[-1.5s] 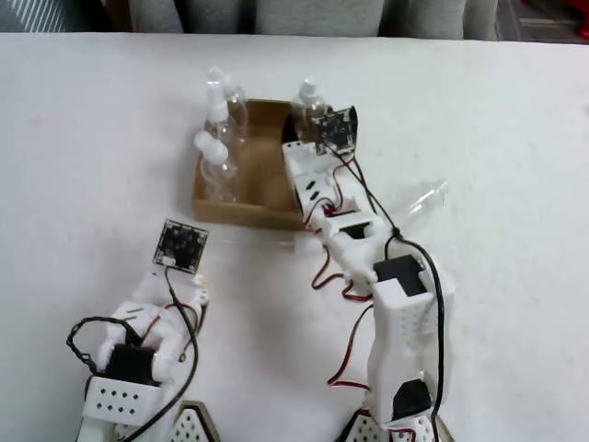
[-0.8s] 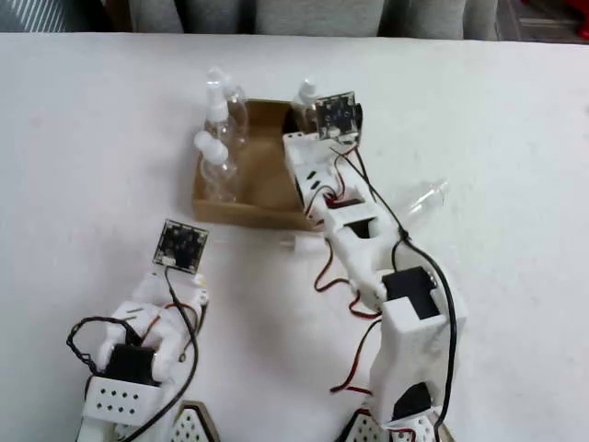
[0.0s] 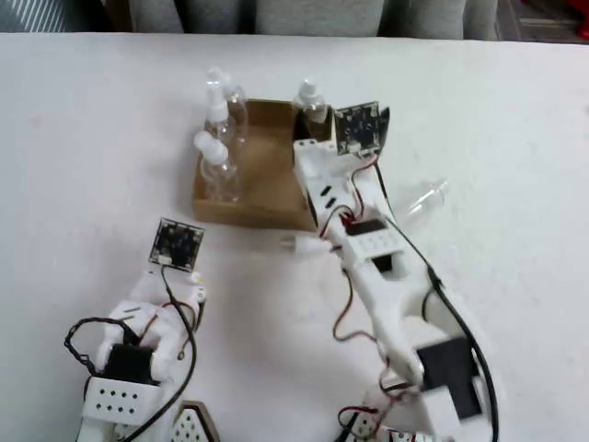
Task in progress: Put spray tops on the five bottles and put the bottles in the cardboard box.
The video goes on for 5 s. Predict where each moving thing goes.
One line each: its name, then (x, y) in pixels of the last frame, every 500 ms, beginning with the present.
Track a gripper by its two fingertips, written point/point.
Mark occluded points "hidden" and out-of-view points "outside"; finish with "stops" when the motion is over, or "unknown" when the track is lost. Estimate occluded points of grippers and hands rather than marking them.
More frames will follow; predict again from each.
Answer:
right gripper: (300, 110)/(387, 107) (359, 149)/(433, 153) (419, 189)/(479, 199) (430, 192)/(480, 212) (430, 186)/(471, 216) (420, 183)/(453, 220) (417, 184)/(448, 221) (412, 185)/(441, 223) (409, 185)/(437, 224) (403, 184)/(436, 218) (400, 192)/(433, 210)

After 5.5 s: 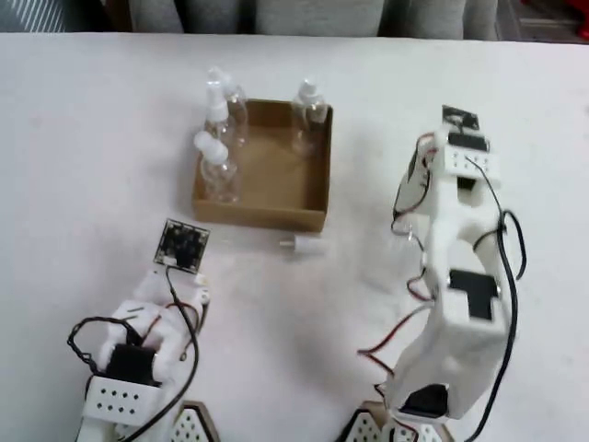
clear plastic bottle: (399, 252) (410, 253) (410, 253) (410, 253) (410, 253) (410, 253) (408, 250) (414, 255) (426, 235) (434, 230) (444, 239)
left gripper: (185, 281)/(192, 283) (185, 281)/(192, 283) (185, 281)/(192, 283) (185, 281)/(192, 283) (185, 281)/(192, 283) (185, 281)/(192, 283) (185, 281)/(192, 283) (185, 281)/(192, 283) (185, 281)/(192, 283) (185, 269)/(193, 271) (230, 280)/(237, 286)
right gripper: (395, 221)/(430, 232) (400, 228)/(440, 232) (399, 227)/(449, 232) (399, 225)/(449, 235) (398, 223)/(446, 233) (397, 221)/(442, 231) (396, 222)/(434, 229) (402, 226)/(439, 231) (413, 204)/(453, 214) (419, 203)/(460, 214) (428, 215)/(468, 226)

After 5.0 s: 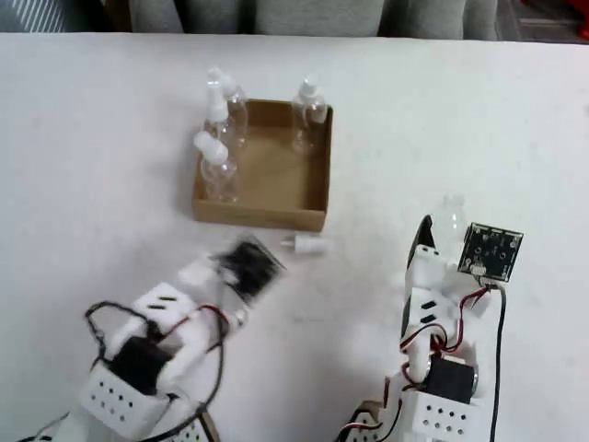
clear plastic bottle: (444, 239) (444, 239) (439, 239) (434, 239) (434, 239) (434, 239) (420, 215) (405, 190) (369, 177) (329, 180) (302, 188)
white spray top: (302, 244) (302, 244) (302, 244) (302, 244) (302, 244) (302, 244) hidden hidden hidden hidden (150, 16)
left gripper: (230, 280)/(237, 286) (282, 258)/(283, 276) (290, 244)/(292, 270) (299, 231)/(301, 264) (303, 231)/(304, 261) (305, 238)/(305, 252) (285, 232)/(289, 245) (265, 227)/(274, 238) (215, 197)/(233, 205) (128, 110)/(157, 109) (132, 24)/(173, 17)
right gripper: (428, 215)/(468, 226) (428, 215)/(468, 226) (423, 217)/(463, 225) (418, 218)/(457, 225) (418, 218)/(457, 225) (418, 219)/(457, 226) (400, 196)/(445, 197) (382, 172)/(432, 169) (344, 164)/(396, 151) (309, 171)/(357, 157) (284, 184)/(329, 167)

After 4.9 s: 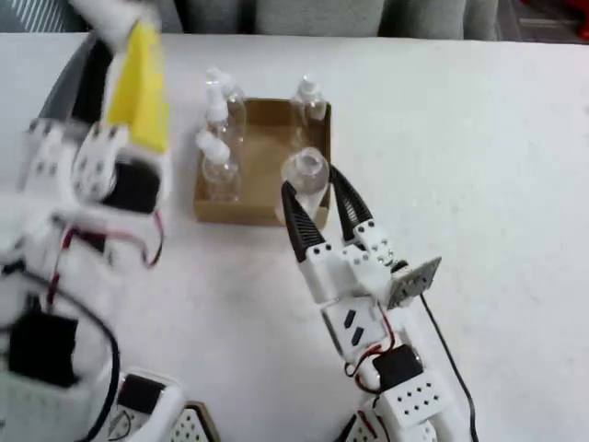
clear plastic bottle: (303, 187) (297, 194) (298, 195) (298, 195) (298, 195) (301, 194) (316, 190) (331, 185) (337, 185) (312, 202) (318, 202)
white spray top: (116, 18) (287, 7) (273, 29) (285, 69) (296, 108) (308, 140) (325, 141) (342, 143) (350, 143) (321, 142) (329, 145)
left gripper: (99, 29)/(141, 20) (260, 2)/(300, 3) (252, 27)/(291, 32) (266, 68)/(300, 75) (279, 110)/(310, 118) (292, 151)/(318, 160) (305, 195)/(323, 203) (317, 239)/(327, 245) (327, 272)/(331, 278) (329, 265)/(335, 274) (331, 253)/(337, 262)
right gripper: (285, 181)/(330, 165) (278, 194)/(324, 176) (279, 196)/(325, 178) (279, 196)/(325, 178) (279, 196)/(325, 178) (282, 194)/(328, 176) (299, 185)/(345, 170) (315, 176)/(362, 163) (323, 171)/(369, 161) (297, 182)/(339, 177) (305, 185)/(346, 179)

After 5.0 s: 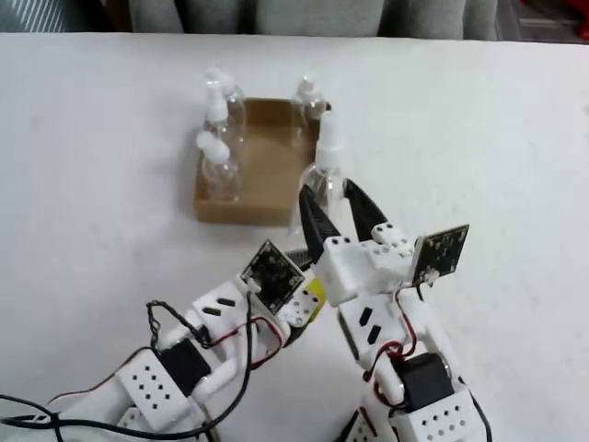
clear plastic bottle: (318, 202) (314, 198) (314, 185) (314, 171) (314, 159) (313, 154) (310, 158) stops
white spray top: (329, 145) (336, 162) (335, 151) (333, 139) (326, 118) (318, 108) (313, 112) (312, 113) (307, 116) (305, 120) (306, 121)
left gripper: (331, 253)/(337, 262) (313, 232)/(318, 240) (253, 226)/(259, 230) (192, 219)/(200, 220) (152, 229)/(159, 229) (127, 235)/(135, 235) stops
right gripper: (305, 185)/(346, 179) (306, 189)/(347, 182) (305, 175)/(347, 168) (304, 160)/(347, 154) (301, 141)/(342, 137) (298, 132)/(335, 129) (294, 136)/(330, 134) (294, 139)/(329, 137) (290, 141)/(326, 138) (288, 144)/(326, 139) (291, 150)/(330, 144)

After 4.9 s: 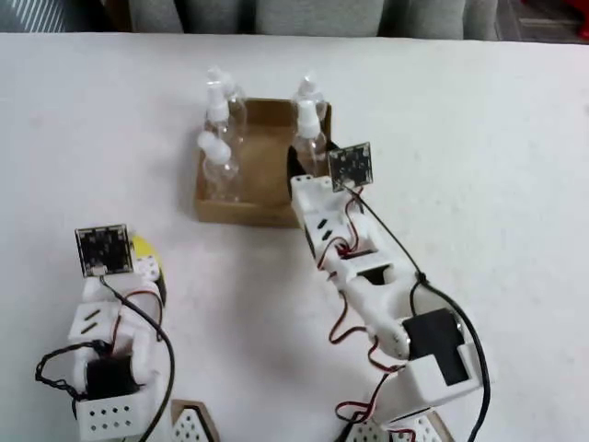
white spray top: (308, 122) (297, 113) (308, 117) (313, 123) stops
left gripper: (127, 235)/(135, 235) (127, 235)/(135, 235) (127, 235)/(135, 235) (127, 235)/(135, 235) (128, 235)/(136, 235) (133, 235)/(141, 235) (139, 237)/(147, 237) (143, 239)/(151, 239) (157, 246)/(166, 247) (166, 287)/(174, 289) (167, 296)/(175, 298)
right gripper: (291, 146)/(329, 140) (294, 166)/(330, 158) (294, 166)/(331, 158) (305, 168)/(345, 156) (347, 182)/(371, 176) (384, 194)/(393, 195) (393, 212)/(401, 214) (392, 233)/(399, 236) (369, 274)/(378, 275) (375, 302)/(385, 303) (375, 302)/(385, 303)

